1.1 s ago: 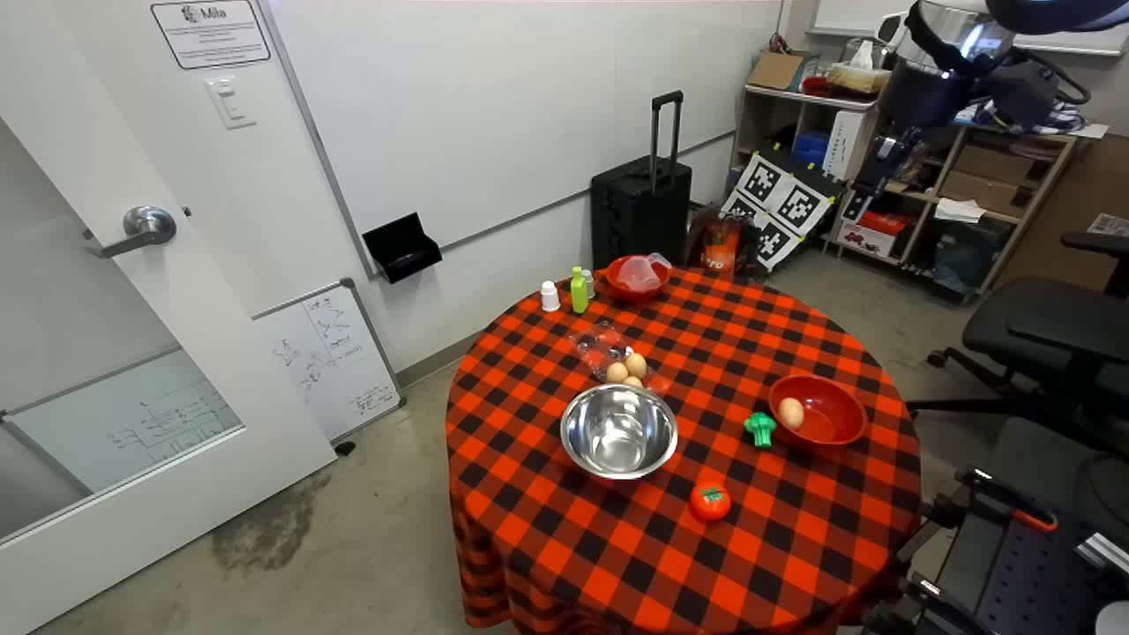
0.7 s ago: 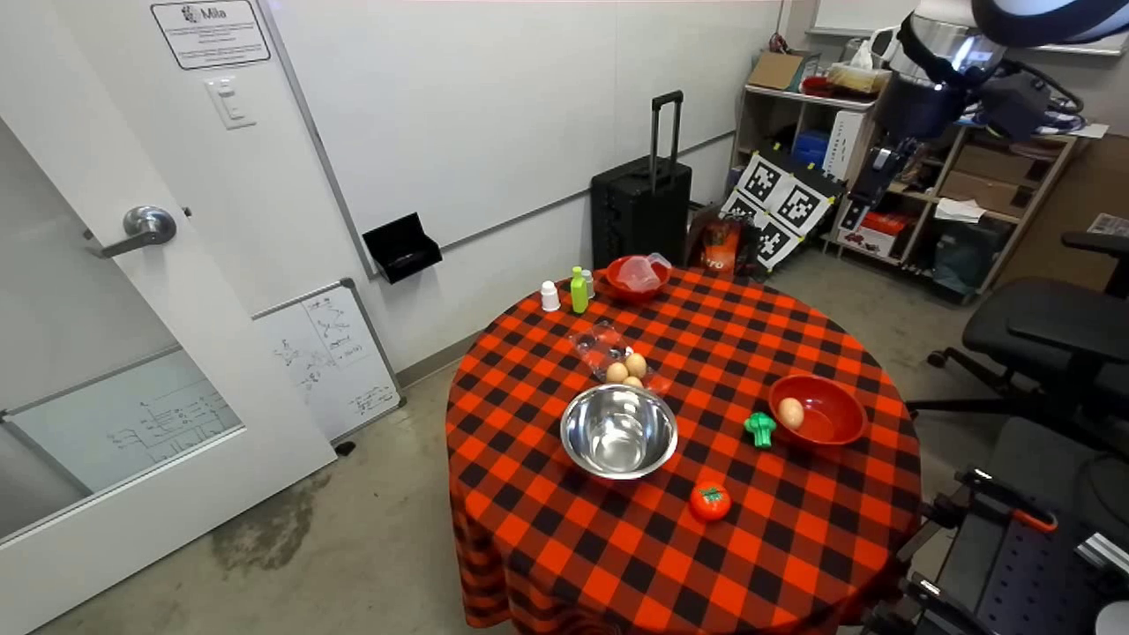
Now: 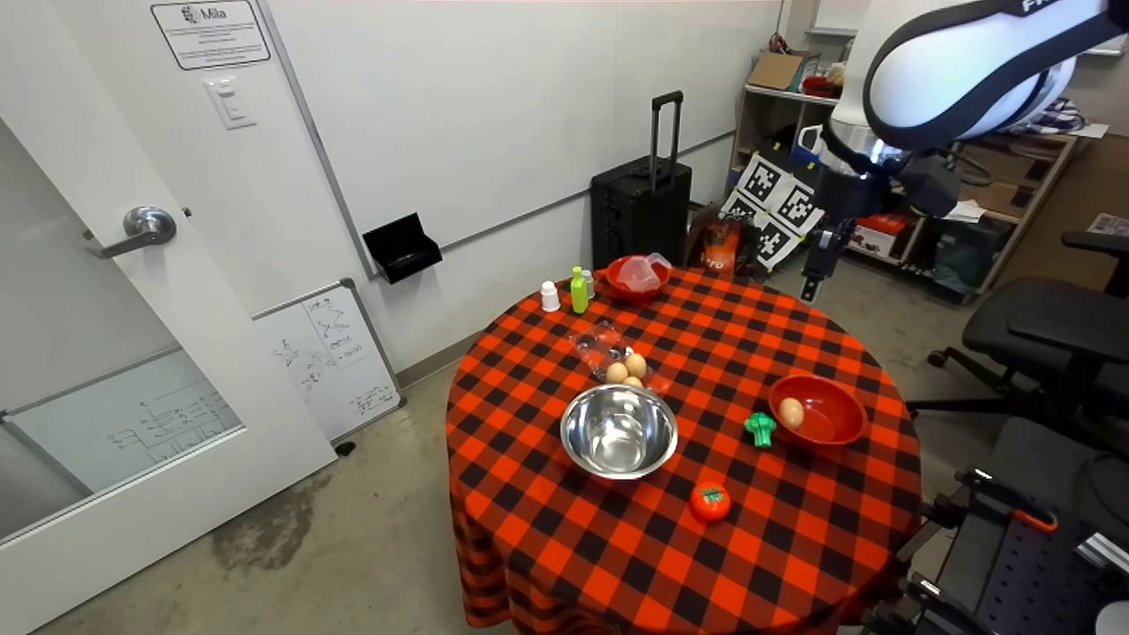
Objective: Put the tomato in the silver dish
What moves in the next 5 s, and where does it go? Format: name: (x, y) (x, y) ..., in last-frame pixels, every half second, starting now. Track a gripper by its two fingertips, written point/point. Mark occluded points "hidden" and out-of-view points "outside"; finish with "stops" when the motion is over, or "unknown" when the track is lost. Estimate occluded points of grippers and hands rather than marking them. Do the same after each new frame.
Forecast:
red toy tomato: (709, 503) (709, 503) (709, 503) (709, 503) (709, 503) (709, 503) (709, 503) (710, 500) (711, 496) (699, 464) (677, 434)
gripper: (822, 275)/(806, 301) (774, 347)/(764, 381) (737, 405)/(730, 443) (721, 437)/(708, 474) (719, 460)/(706, 499) (719, 470)/(709, 512) (715, 475)/(707, 517) (712, 485)/(706, 517) (711, 483)/(705, 511) (700, 451)/(692, 477) (678, 424)/(670, 450)

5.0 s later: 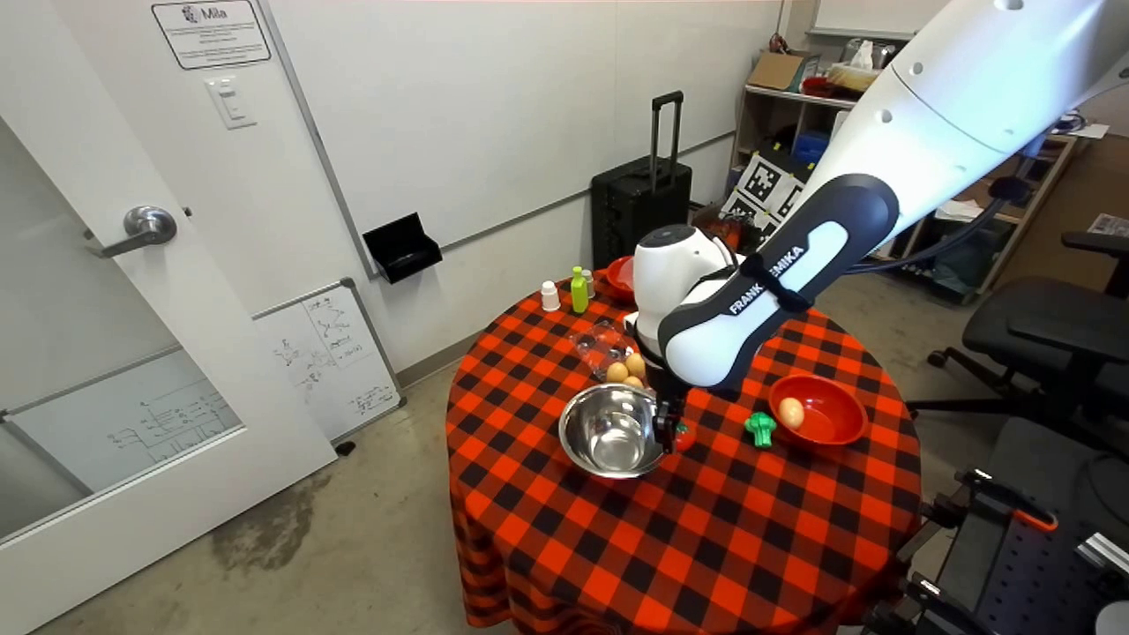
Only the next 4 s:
red toy tomato: (677, 434) (652, 425) (633, 422) (622, 428) stops
gripper: (678, 424)/(670, 450) (653, 410)/(645, 436) (632, 413)/(624, 438) (621, 414)/(611, 438) (622, 424)/(612, 448) (627, 417)/(610, 452) (618, 403)/(601, 439) (627, 381)/(610, 417) (645, 370)/(633, 405)

